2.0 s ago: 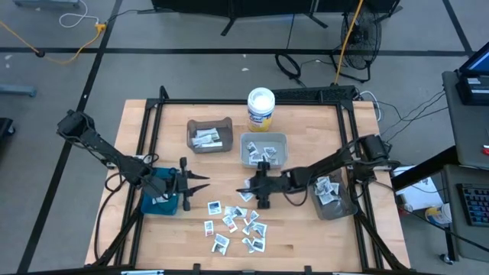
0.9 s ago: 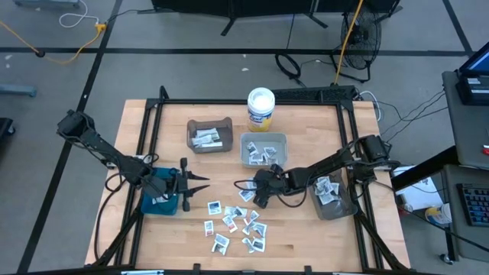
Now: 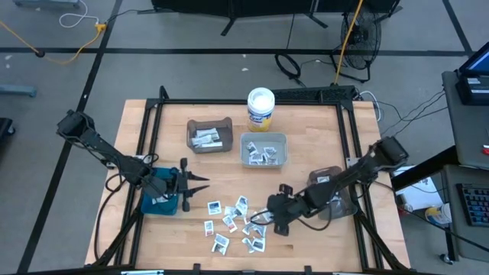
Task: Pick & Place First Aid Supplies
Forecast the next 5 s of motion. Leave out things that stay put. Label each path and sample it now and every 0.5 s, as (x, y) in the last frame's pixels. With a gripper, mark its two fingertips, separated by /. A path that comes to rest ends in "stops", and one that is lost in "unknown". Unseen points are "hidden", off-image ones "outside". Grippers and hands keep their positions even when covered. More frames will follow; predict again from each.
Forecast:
white wipe packet: (267, 215) (267, 215) (267, 214) (267, 214) (267, 213) (272, 222) (271, 230) stops
white wipe packet: (266, 214) (266, 214) (266, 213) (266, 213) (266, 212) (267, 213) (267, 213) (279, 204) (307, 192) (319, 189) (322, 188)
robot's right gripper: (270, 217)/(271, 208) (275, 213)/(274, 202) (275, 217)/(272, 202) (274, 218)/(271, 203) (274, 216)/(272, 205) (275, 215)/(273, 205) (276, 214)/(275, 204) (283, 210)/(282, 201) (302, 197)/(303, 189) (319, 189)/(321, 182) (324, 189)/(327, 183)

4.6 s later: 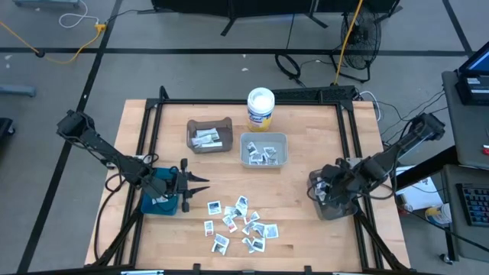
robot's left gripper: (210, 181)/(210, 187) (210, 181)/(210, 187) (210, 181)/(210, 187) (210, 181)/(210, 187) (210, 181)/(211, 187) (210, 181)/(211, 187) (210, 181)/(211, 187) (211, 193)/(210, 199) (221, 202)/(220, 208) (211, 198)/(211, 209) (211, 202)/(212, 206)
robot's right gripper: (321, 189)/(323, 182) (324, 189)/(327, 183) (323, 191)/(328, 181) (321, 191)/(324, 181) (300, 213)/(295, 200) (276, 231)/(271, 216) (269, 240)/(265, 224) (270, 240)/(267, 225) (272, 238)/(269, 223) (275, 240)/(270, 225) (275, 241)/(271, 226)

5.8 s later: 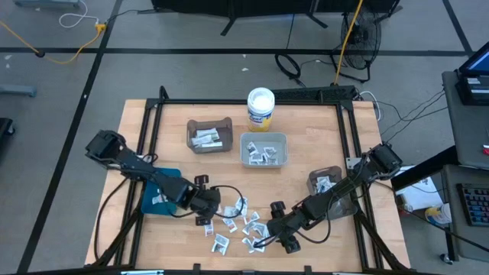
square packet with dark print: (215, 208) (222, 206) (232, 199) (239, 190) stops
robot's left gripper: (214, 200)/(214, 201) (213, 210)/(213, 210) (226, 198)/(226, 198) (238, 193)/(238, 194) (242, 191)/(242, 195) (229, 210)/(227, 219) (219, 224)/(218, 231) stops
robot's right gripper: (276, 242)/(271, 226) (275, 242)/(270, 226) (275, 242)/(270, 226) (275, 242)/(270, 226) (274, 241)/(270, 225) (270, 242)/(265, 226) (271, 238)/(268, 223) (271, 240)/(267, 225) (274, 236)/(271, 222) (276, 233)/(274, 222) (278, 232)/(276, 223)

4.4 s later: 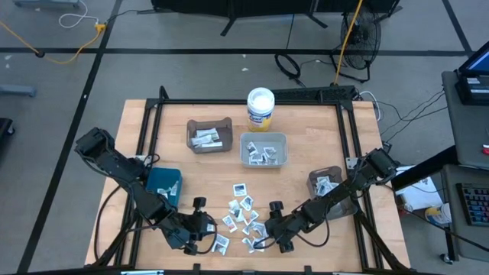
white wipe packet: (270, 231) hidden hidden hidden hidden (265, 199) (265, 199) (266, 199) (283, 194) (302, 190) (311, 189)
robot's right gripper: (276, 233)/(274, 222) (277, 232)/(275, 223) (280, 227)/(279, 219) (281, 225)/(280, 217) (272, 209)/(271, 202) (260, 202)/(261, 194) (259, 202)/(260, 194) (259, 202)/(260, 194) (273, 197)/(274, 189) (304, 187)/(306, 180) (327, 181)/(331, 176)

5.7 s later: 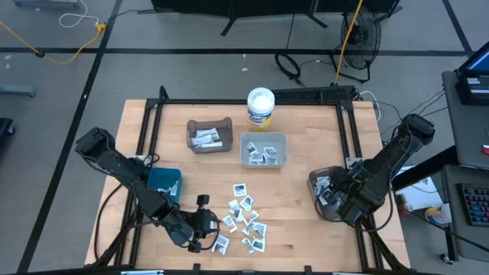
small printed sachet: (239, 215) (239, 215) (239, 215) (239, 215) (239, 215) (239, 215) (239, 214) (238, 214) (238, 213) (239, 210) (245, 196)
robot's left gripper: (222, 223)/(221, 230) (222, 223)/(221, 230) (230, 215)/(229, 222) (238, 205)/(236, 213) (239, 205)/(236, 216) (240, 206)/(237, 216) (238, 206)/(235, 216) (237, 207)/(234, 215) (237, 208)/(235, 213) (239, 207)/(237, 212) (249, 192)/(248, 197)
robot's right gripper: (328, 180)/(333, 175) (325, 183)/(334, 174) (317, 187)/(323, 177) (298, 222)/(296, 208) (295, 220)/(291, 206) stops

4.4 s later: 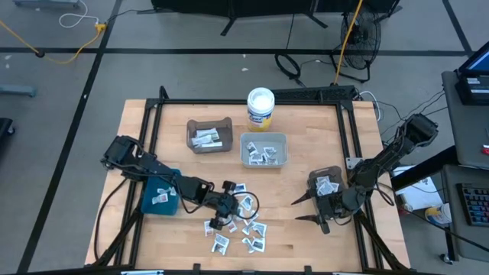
small printed sachet: (238, 212) (244, 202) (251, 171) (254, 154) stops
robot's left gripper: (237, 207)/(236, 211) (246, 197)/(245, 202) (256, 168)/(255, 173) (256, 145)/(257, 149) (256, 143)/(257, 148) (255, 141)/(257, 150) (249, 150)/(250, 160) (226, 179)/(226, 186) (213, 210)/(213, 217) (217, 232)/(216, 239) (215, 232)/(214, 239)

